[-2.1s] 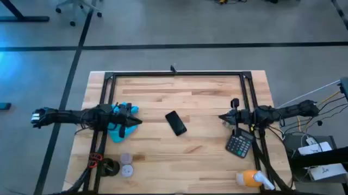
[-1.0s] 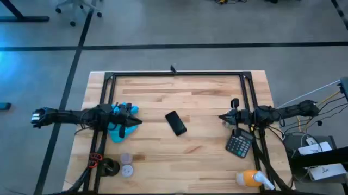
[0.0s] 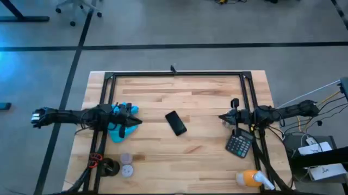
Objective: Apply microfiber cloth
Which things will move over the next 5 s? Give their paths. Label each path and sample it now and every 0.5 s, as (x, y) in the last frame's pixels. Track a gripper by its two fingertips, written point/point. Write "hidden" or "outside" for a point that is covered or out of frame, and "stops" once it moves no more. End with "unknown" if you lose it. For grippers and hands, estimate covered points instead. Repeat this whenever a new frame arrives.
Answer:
left gripper: (142, 121)/(142, 122) (142, 121)/(142, 122) (142, 121)/(142, 122) (142, 119)/(142, 121) (141, 118)/(141, 119) (146, 118)/(146, 120) (157, 117)/(155, 125) (163, 122)/(162, 131) (168, 121)/(169, 132) (170, 119)/(170, 133) (172, 118)/(171, 133)
right gripper: (219, 116)/(219, 117) (219, 116)/(219, 117) (219, 116)/(219, 117) (217, 118)/(217, 119) (216, 120)/(216, 121) (207, 130)/(207, 132) (195, 127)/(196, 128) (186, 122)/(187, 123) (189, 119)/(189, 122) (185, 119)/(187, 126) (182, 119)/(185, 130)

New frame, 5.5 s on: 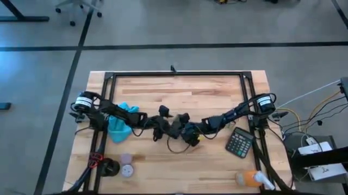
black smartphone: (177, 126) (177, 127) (176, 127) (174, 128) (173, 123) (172, 119) (172, 116) (172, 116) (173, 116) (172, 116) (170, 113)
left gripper: (173, 116)/(172, 134) (174, 118)/(172, 134) (173, 118)/(171, 133) (169, 114)/(168, 129) (164, 111)/(164, 123) (160, 110)/(161, 121) (158, 108)/(157, 119) (166, 107)/(166, 117) (169, 109)/(168, 114) (168, 110)/(168, 112) (166, 106)/(166, 109)
right gripper: (179, 119)/(183, 134) (177, 122)/(182, 133) (176, 125)/(179, 131) (175, 126)/(176, 129) (173, 122)/(174, 124) (171, 118)/(172, 120) (171, 114)/(171, 116) (170, 114)/(171, 116) (171, 114)/(171, 116) (173, 112)/(175, 118) (184, 112)/(185, 121)

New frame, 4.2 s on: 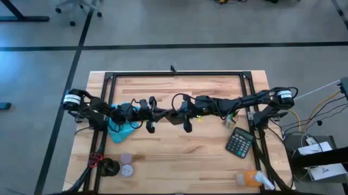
black smartphone: (173, 116) (172, 116) (168, 111) (168, 115) (169, 120) (175, 122) (183, 120) (186, 119) (186, 124) (181, 129) (173, 132)
orange spray bottle: (253, 179) (253, 179) (253, 179) (253, 179) (253, 179) (253, 179) (253, 179) (253, 179) (253, 179) (253, 178) (244, 169)
left gripper: (169, 111)/(169, 113) (168, 109)/(167, 112) (165, 104)/(165, 107) (166, 107)/(165, 110) (167, 112)/(166, 114) (175, 115)/(174, 117) (184, 113)/(183, 116) (189, 112)/(187, 115) (189, 117)/(188, 119) (185, 122)/(184, 124) (177, 124)/(176, 126)
right gripper: (171, 114)/(171, 117) (175, 111)/(177, 118) (189, 113)/(191, 122) (206, 132)/(207, 143) (222, 148)/(223, 159) (239, 149)/(241, 160) (250, 154)/(252, 165) (251, 162)/(257, 172) (250, 169)/(258, 178) (251, 172)/(256, 181) (242, 164)/(247, 173)

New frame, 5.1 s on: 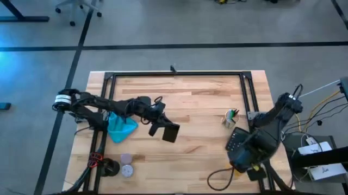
black smartphone: (171, 133) (170, 132) (170, 130) (177, 126) (180, 125) (180, 124) (179, 123) (179, 123) (179, 126) (179, 128) (179, 124)
orange spray bottle: (240, 165) (221, 155) (204, 147) (207, 144) (208, 144) (208, 144) (208, 144) (209, 144) (209, 144) (209, 144) (203, 144)
left gripper: (175, 125)/(173, 127) (173, 123)/(172, 125) (173, 122)/(171, 124) (180, 118)/(178, 120) (183, 116)/(182, 119) (183, 116)/(181, 118) (183, 116)/(181, 118) (182, 117)/(181, 119) (182, 120)/(180, 123) (181, 124)/(179, 126) (181, 119)/(179, 122)
right gripper: (238, 160)/(243, 170) (220, 150)/(226, 159) (204, 141)/(210, 149) (206, 139)/(212, 148) (207, 138)/(213, 147) (207, 136)/(213, 149) (209, 135)/(217, 149) (213, 133)/(221, 148) (220, 133)/(225, 148) (218, 139)/(221, 150) (210, 143)/(212, 149)

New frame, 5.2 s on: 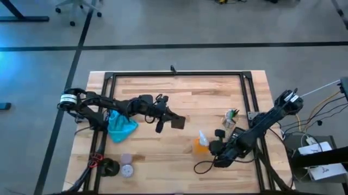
black smartphone: (178, 122) (175, 123) (175, 120) (174, 117) (174, 114) (176, 113) (177, 113) (178, 110) (179, 108) (178, 106) (175, 103)
orange spray bottle: (201, 145) (189, 144) (189, 144) (189, 144) (189, 143) (188, 143) stops
left gripper: (181, 117)/(179, 119) (177, 118)/(176, 120) (175, 114)/(174, 117) (174, 111)/(173, 114) (173, 108)/(173, 111) (173, 107)/(173, 110) (174, 106)/(174, 109) (175, 104)/(175, 106) (176, 102)/(176, 105) (175, 103)/(175, 105) (173, 105)/(174, 107)
right gripper: (207, 145)/(208, 148) (196, 145)/(197, 147) (193, 139)/(197, 146) (189, 134)/(196, 144) (186, 129)/(195, 143) (183, 129)/(193, 143) (181, 128)/(191, 143) (180, 127)/(189, 142) (180, 128)/(187, 142) (182, 130)/(186, 142) (183, 131)/(188, 144)

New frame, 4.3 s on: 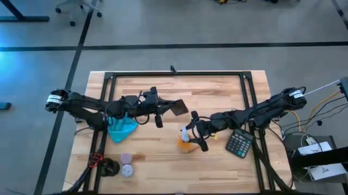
black smartphone: (179, 108) (176, 105) (173, 101) (171, 98) (173, 102) (176, 106) (178, 110) (175, 105) (172, 99) (164, 100) (164, 107)
orange spray bottle: (185, 141) (186, 142) (186, 143) (187, 144) (187, 143) (186, 143) (186, 142) (185, 142) (188, 142) (191, 139) (192, 137)
left gripper: (176, 102)/(176, 105) (174, 104)/(174, 106) (172, 106)/(173, 108) (170, 108)/(172, 110) (174, 112)/(175, 114) (178, 116)/(179, 119) (179, 122)/(180, 124) (177, 117)/(178, 119) (175, 111)/(176, 113) (166, 110)/(167, 112) (166, 112)/(168, 115)
right gripper: (181, 130)/(185, 141) (182, 131)/(187, 143) (184, 131)/(189, 145) (185, 132)/(190, 147) (184, 131)/(190, 146) (182, 129)/(189, 146) (183, 129)/(187, 143) (183, 132)/(188, 142) (185, 128)/(191, 142) (194, 121)/(194, 135) (192, 120)/(190, 132)

